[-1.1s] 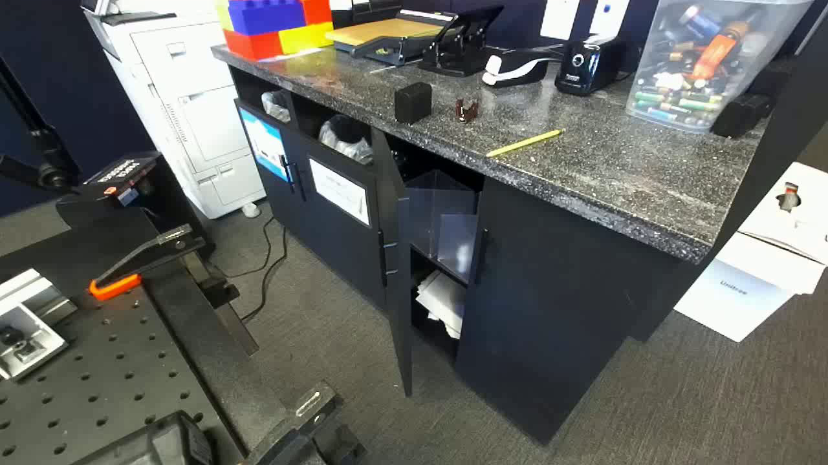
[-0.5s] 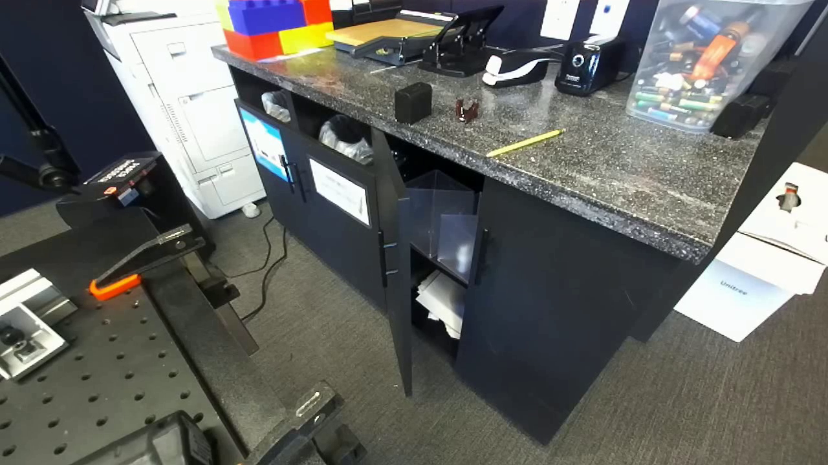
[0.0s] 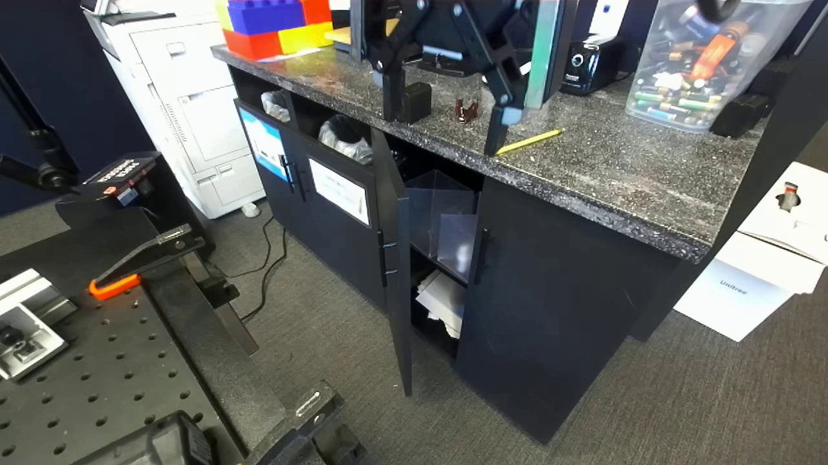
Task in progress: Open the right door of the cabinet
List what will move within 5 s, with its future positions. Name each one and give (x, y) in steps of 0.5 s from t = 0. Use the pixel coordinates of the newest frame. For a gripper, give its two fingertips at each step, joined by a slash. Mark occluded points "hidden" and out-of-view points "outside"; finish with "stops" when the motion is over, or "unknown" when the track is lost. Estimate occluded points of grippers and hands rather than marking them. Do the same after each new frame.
black cabinet door with handle: (551, 305) (551, 305) (551, 305) (551, 305) (551, 305) (551, 305) (551, 305) (551, 305) (551, 305) (546, 313) (541, 323)
robot gripper: (391, 121)/(490, 155) (394, 161)/(483, 195) (397, 201)/(476, 235) (447, 221)/(521, 253) (474, 210)/(541, 240) (476, 192)/(537, 221) (470, 192)/(528, 219) (463, 197)/(518, 223) (456, 201)/(508, 226) (452, 211)/(504, 235) (448, 222)/(501, 245)

